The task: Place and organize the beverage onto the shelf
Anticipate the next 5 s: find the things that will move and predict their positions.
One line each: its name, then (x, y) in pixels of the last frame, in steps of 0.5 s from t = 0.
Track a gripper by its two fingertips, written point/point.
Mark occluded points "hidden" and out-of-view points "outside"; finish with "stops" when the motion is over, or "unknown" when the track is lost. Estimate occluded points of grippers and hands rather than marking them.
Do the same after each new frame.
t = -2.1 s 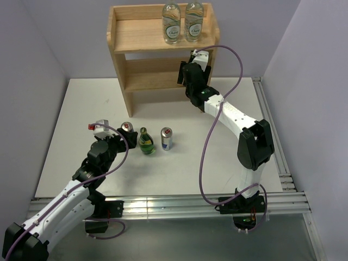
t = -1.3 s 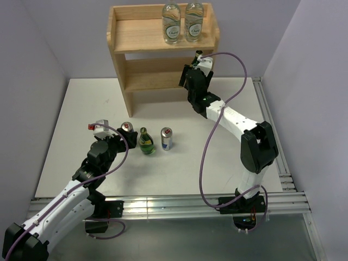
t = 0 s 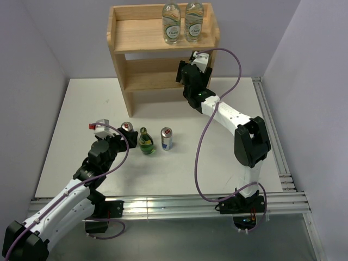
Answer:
robot's left gripper: (121, 135)/(136, 132) (121, 135)/(136, 132) (120, 134)/(136, 131) (120, 134)/(136, 131) (109, 132)/(126, 126) (102, 133)/(118, 126) stops
robot's right gripper: (184, 72)/(201, 76) (184, 75)/(202, 79) (181, 79)/(200, 83) (169, 97)/(190, 99) (140, 149)/(160, 144) (136, 164)/(154, 158) (137, 151)/(155, 147) (135, 148)/(153, 143) (135, 145)/(153, 141) (136, 141)/(153, 139) (137, 141)/(152, 139)

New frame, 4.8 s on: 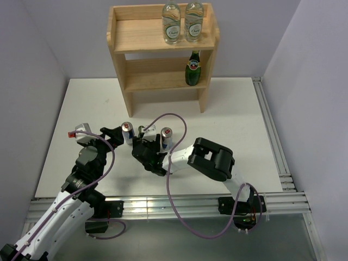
green glass bottle: (145, 141) (147, 140) (150, 123) (163, 89) (167, 81) (171, 74) (174, 70) (173, 69) stops
robot's right gripper: (137, 141)/(152, 139) (143, 143)/(157, 141) (140, 121)/(158, 118) (157, 85)/(174, 85) (160, 87)/(176, 86) (167, 81)/(182, 81) (169, 75)/(184, 76) (168, 72)/(183, 73) (166, 67)/(181, 69) (167, 66)/(181, 68) (166, 70)/(184, 72)

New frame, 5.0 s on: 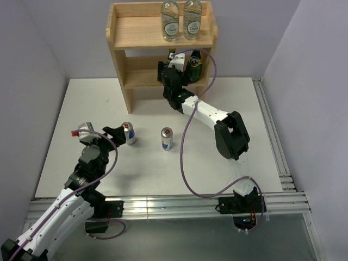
green glass bottle: (171, 68) (172, 68) (172, 68) (173, 69) (175, 69) (178, 69) stops
robot's right gripper: (166, 70)/(184, 72) (166, 73)/(184, 75) (166, 78)/(184, 80) (167, 79)/(185, 81) (169, 79)/(187, 81) (174, 77)/(191, 80) (173, 77)/(191, 80) (173, 79)/(191, 81) (173, 80)/(191, 82) (161, 103)/(181, 104) (166, 147)/(185, 146)

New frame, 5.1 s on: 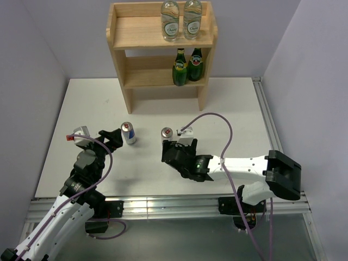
blue and silver can: (167, 139) (167, 139) hidden hidden hidden hidden hidden hidden hidden hidden (154, 68)
robot's right gripper: (165, 149)/(183, 148) (160, 145)/(178, 144) (161, 135)/(172, 135) (155, 125)/(166, 124) (142, 70)/(155, 70) (145, 75)/(157, 74) (148, 71)/(159, 70) (149, 68)/(161, 68) (145, 65)/(164, 66) (146, 71)/(165, 72) (136, 87)/(158, 86)

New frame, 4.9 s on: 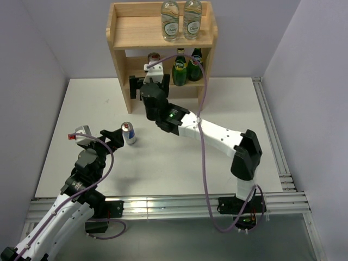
blue and silver can: (129, 133) (129, 133) (129, 133) (128, 132) (130, 127) (133, 115) (142, 73) (142, 70) (141, 71) stops
robot's left gripper: (104, 135)/(120, 129) (97, 139)/(111, 130) (88, 143)/(101, 131) (89, 143)/(102, 131) (89, 142)/(103, 131) (90, 142)/(103, 131) stops
robot's right gripper: (136, 83)/(158, 81) (132, 141)/(149, 135) (121, 149)/(137, 142) (116, 139)/(133, 133) (124, 133)/(135, 131) (126, 116)/(138, 114) (133, 61)/(146, 62) (133, 73)/(146, 73) (135, 74)/(147, 74) (134, 75)/(148, 75) (131, 75)/(150, 75)

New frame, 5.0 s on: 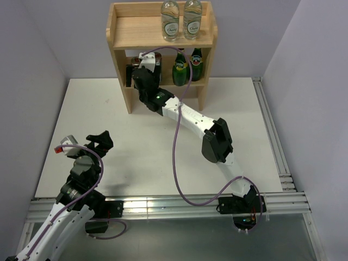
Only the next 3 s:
robot's left gripper: (92, 142)/(106, 131) (92, 142)/(106, 131) (92, 142)/(105, 131) (92, 142)/(105, 131) (92, 142)/(105, 131) (100, 135)/(114, 128) (108, 125)/(121, 123)
robot's right gripper: (131, 75)/(150, 75) (131, 83)/(149, 83) (137, 84)/(143, 83) (136, 84)/(148, 84) (132, 101)/(150, 99) (171, 124)/(192, 124) (194, 122)/(215, 127)

